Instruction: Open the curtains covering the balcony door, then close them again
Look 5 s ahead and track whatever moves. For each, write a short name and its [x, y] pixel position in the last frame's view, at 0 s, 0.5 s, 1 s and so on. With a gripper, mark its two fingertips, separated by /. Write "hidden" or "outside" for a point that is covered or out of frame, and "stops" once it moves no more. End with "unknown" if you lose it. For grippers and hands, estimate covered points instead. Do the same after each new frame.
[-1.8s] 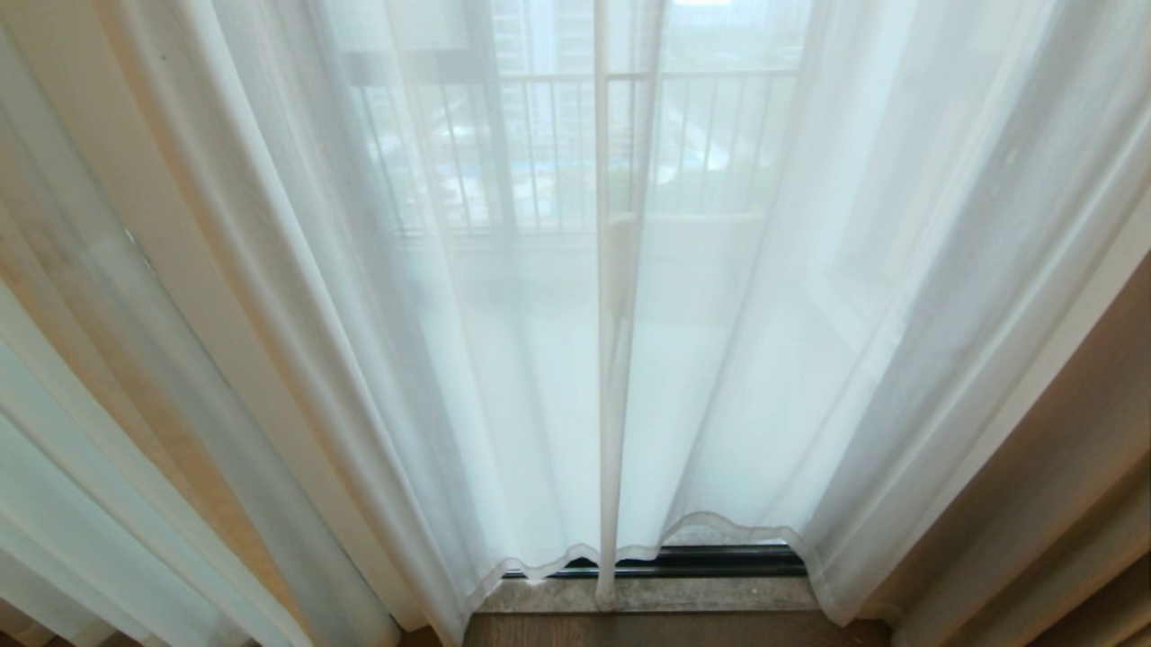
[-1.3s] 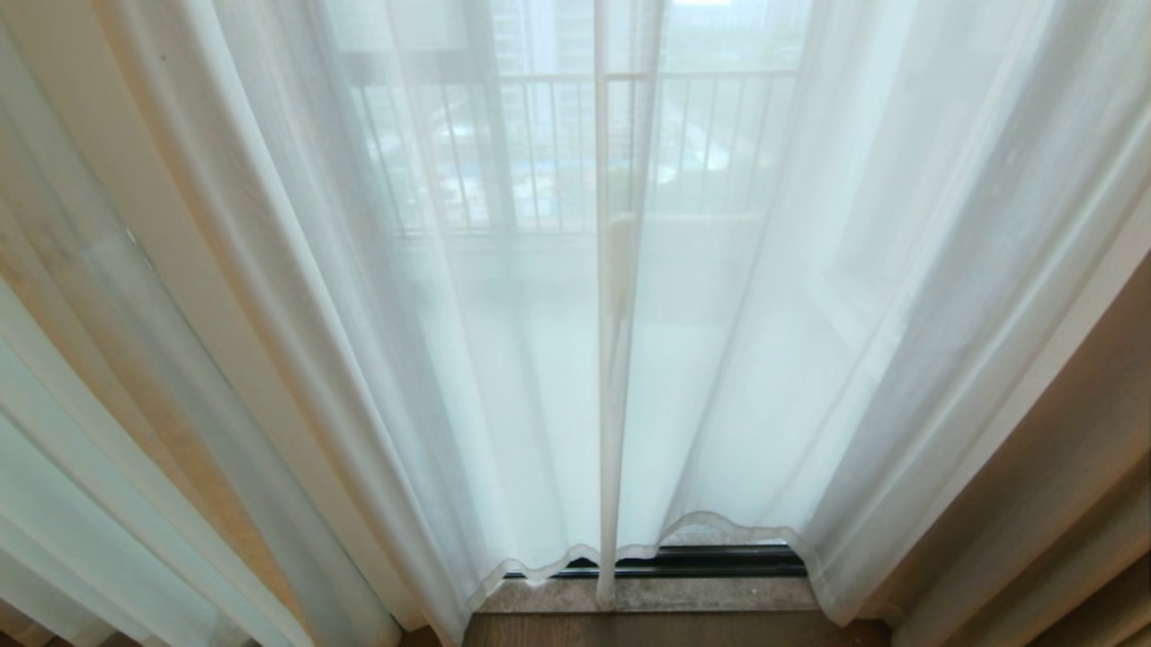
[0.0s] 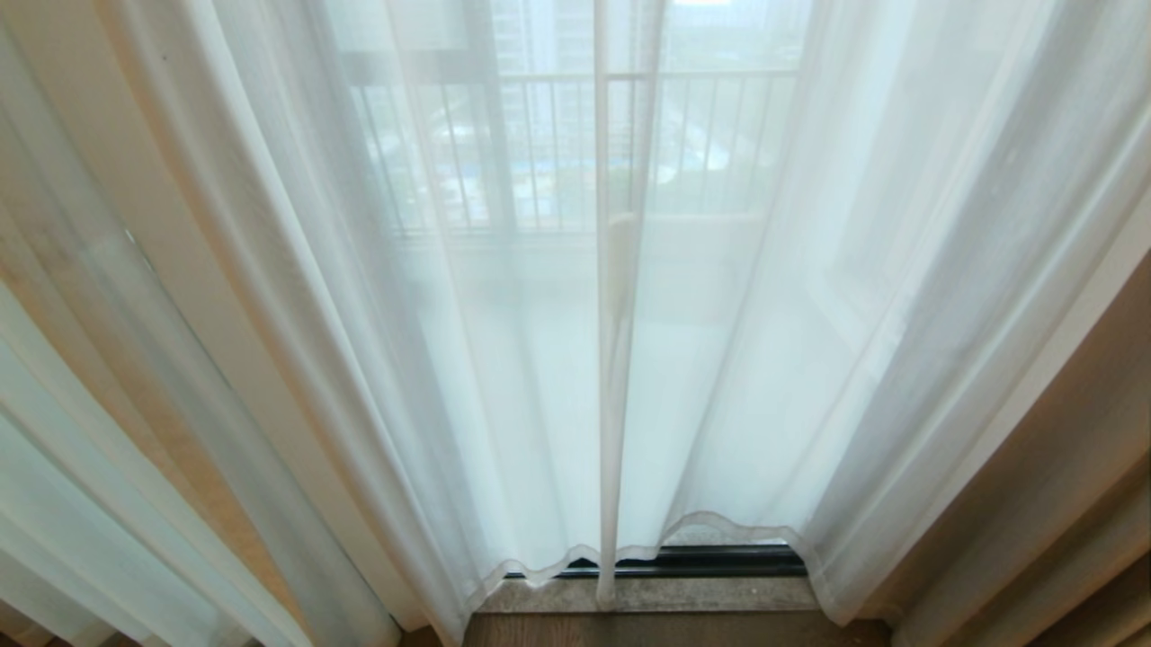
white sheer curtain: [129, 431] [135, 426] [164, 385] [191, 356] [211, 339] stops
robot's left gripper: outside outside outside outside outside outside outside outside [63, 516]/[65, 517] [162, 322]/[207, 328] [206, 337]/[279, 352]

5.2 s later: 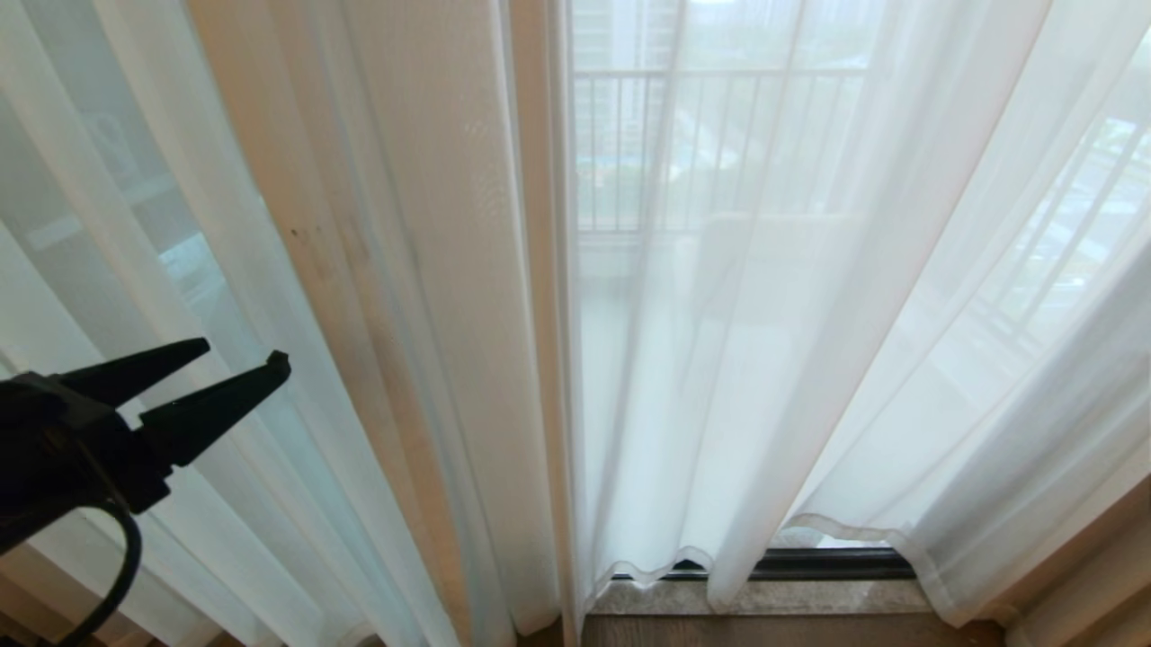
white sheer curtain: [218, 336] [218, 336] [218, 336] [218, 336] [217, 335] [217, 334] [216, 333] [197, 334] [180, 336] stops
robot's left gripper: [220, 339]/[301, 358] [251, 263]/[338, 274] [269, 229]/[355, 234] [296, 208]/[379, 211] [316, 209]/[379, 212] [343, 209]/[345, 209] [321, 200]/[323, 200] [247, 176]/[250, 176] [203, 167]/[206, 167] [193, 173]/[195, 173] [194, 181]/[197, 180]

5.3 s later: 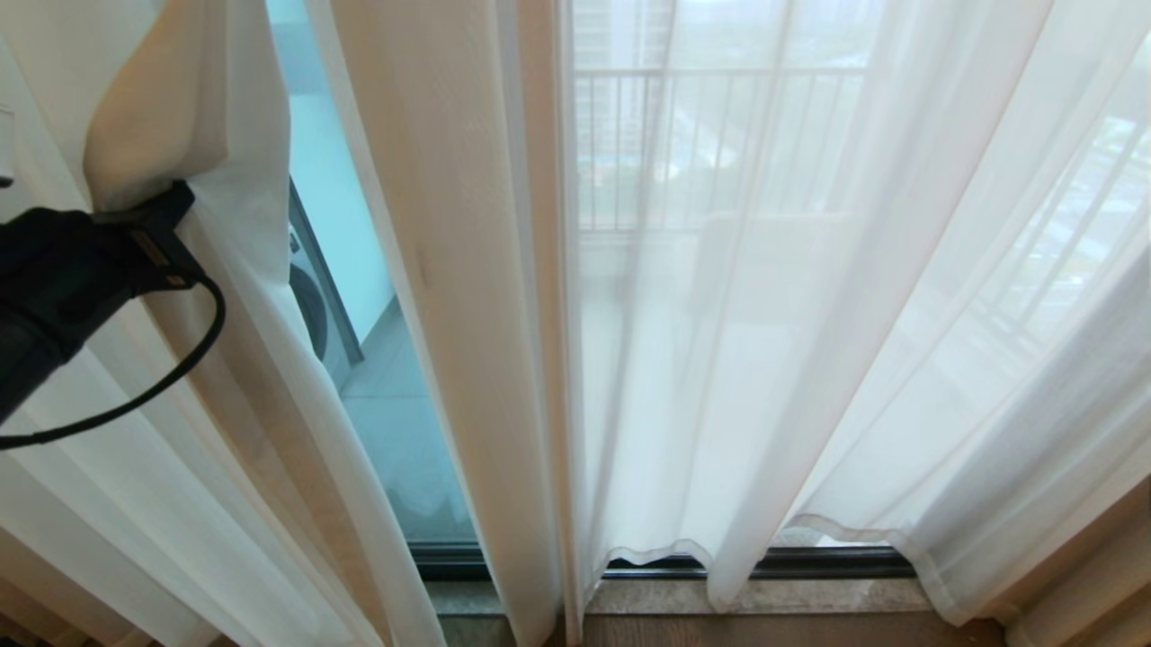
white sheer curtain: [171, 331] [195, 326] [214, 319] [233, 309] [273, 306] [310, 304] [338, 305] [338, 302] [327, 296] stops
robot's left gripper: [197, 187]/[200, 186] [203, 190]/[206, 190] [204, 190]/[207, 190] [207, 196]/[210, 196] [208, 200]/[211, 200] [208, 200]/[211, 199] [209, 200]/[211, 199] [207, 199]/[210, 199] [208, 201]/[211, 201] [205, 199]/[208, 199] [165, 159]/[168, 159]

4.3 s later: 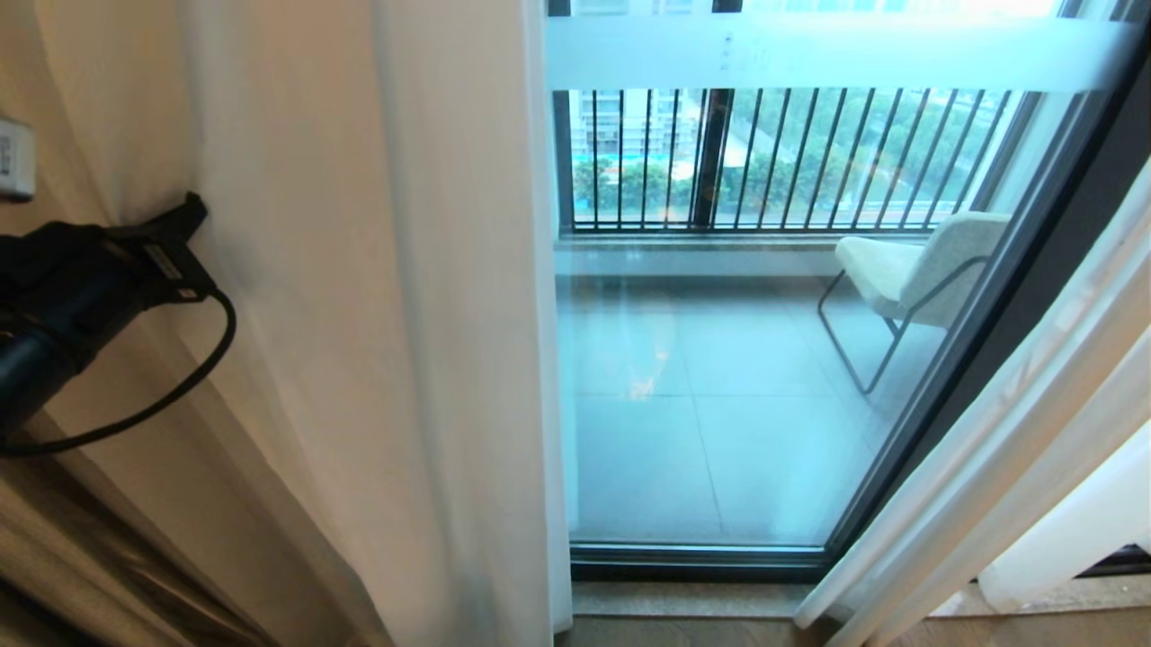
white sheer curtain: [320, 293] [319, 295] [319, 297] [316, 297] [301, 295] [261, 309] [212, 341] [164, 373] [137, 413] [123, 446] [120, 443]
robot's left gripper: [208, 201]/[211, 201] [190, 176]/[194, 176] [99, 131]/[102, 130] outside outside outside outside stops

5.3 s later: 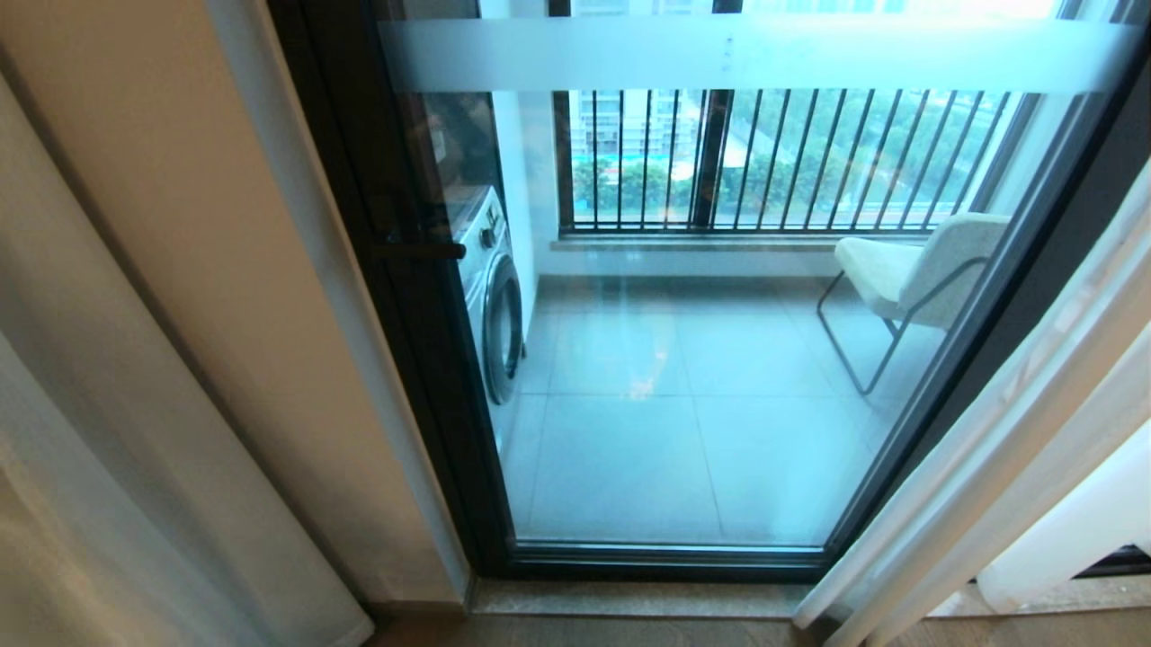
white sheer curtain: [122, 439] [125, 439] [126, 431] [126, 413] stops

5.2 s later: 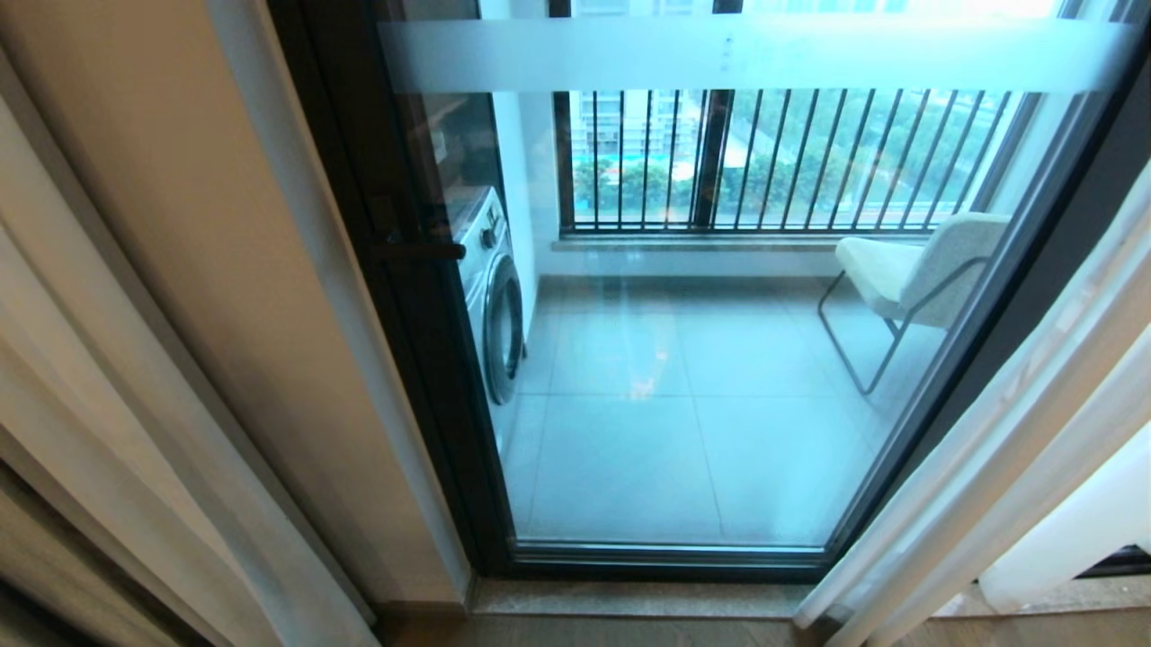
robot's left gripper: outside outside [27, 610]/[31, 609] [56, 635]/[61, 635] outside outside outside outside stops

